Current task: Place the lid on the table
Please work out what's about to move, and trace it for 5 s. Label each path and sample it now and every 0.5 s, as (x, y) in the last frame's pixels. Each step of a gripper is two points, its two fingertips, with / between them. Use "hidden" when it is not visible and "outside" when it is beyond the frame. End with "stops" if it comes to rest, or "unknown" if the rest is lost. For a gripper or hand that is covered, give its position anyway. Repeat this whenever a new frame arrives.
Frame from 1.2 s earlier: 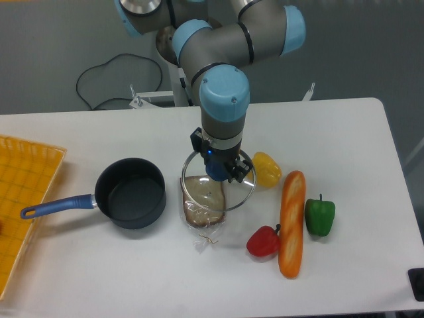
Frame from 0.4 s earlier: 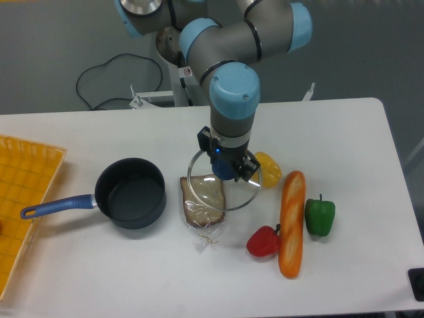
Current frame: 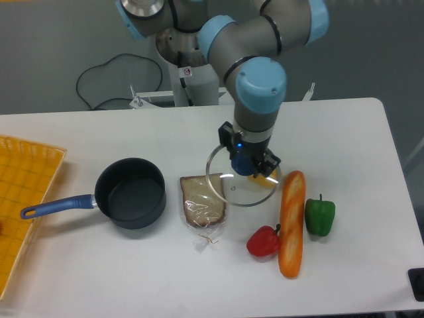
glass lid with blue knob: (243, 175) (281, 163) (299, 155) (312, 149) (327, 144) (343, 147) (351, 152) (355, 158) (351, 162) (349, 165) (349, 165)
gripper: (252, 172)/(237, 161) (292, 162)/(278, 150) (309, 155)/(295, 142) (321, 148)/(307, 135) (337, 145)/(324, 133) (355, 145)/(343, 132) (362, 152)/(350, 140) (365, 158)/(352, 146) (360, 163)/(348, 152) stops

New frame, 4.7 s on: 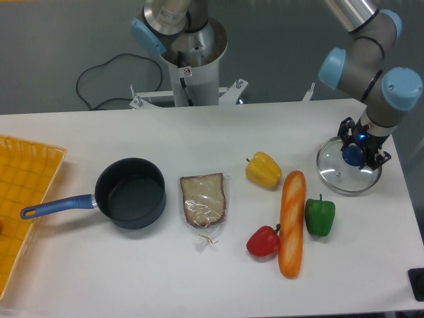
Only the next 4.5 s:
gripper: (359, 165)/(347, 153) (358, 165)/(347, 153) (358, 165)/(346, 153) (357, 166)/(345, 154) (358, 167)/(344, 153) (362, 168)/(343, 149) (366, 168)/(342, 145) (373, 161)/(347, 138) (366, 164)/(341, 139) (358, 176)/(335, 148)

